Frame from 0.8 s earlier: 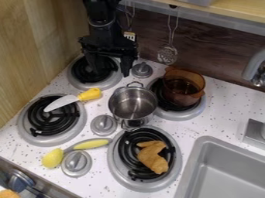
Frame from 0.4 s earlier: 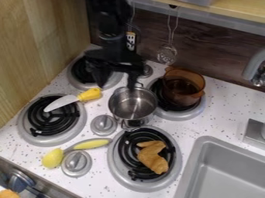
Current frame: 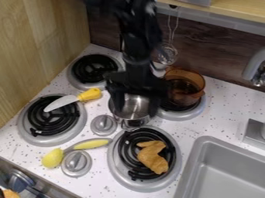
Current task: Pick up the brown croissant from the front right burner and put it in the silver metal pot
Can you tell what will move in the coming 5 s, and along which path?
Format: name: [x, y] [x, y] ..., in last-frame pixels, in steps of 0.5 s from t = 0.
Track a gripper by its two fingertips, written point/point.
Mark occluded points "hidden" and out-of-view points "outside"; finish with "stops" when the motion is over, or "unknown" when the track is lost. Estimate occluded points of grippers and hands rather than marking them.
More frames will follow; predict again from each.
brown croissant: [152, 157] [152, 157] [152, 157] [153, 158] [153, 158] [153, 157] [145, 141] [135, 118] [132, 105] [131, 106] [131, 108]
black robot gripper: [119, 111]/[152, 116] [123, 142]/[158, 144] [132, 162]/[167, 157] [138, 175]/[172, 164] [142, 176]/[170, 166] [145, 174]/[168, 166] [134, 154]/[160, 151] [124, 131]/[147, 129] [121, 117]/[143, 115] [120, 113]/[146, 111] [119, 109]/[148, 107]

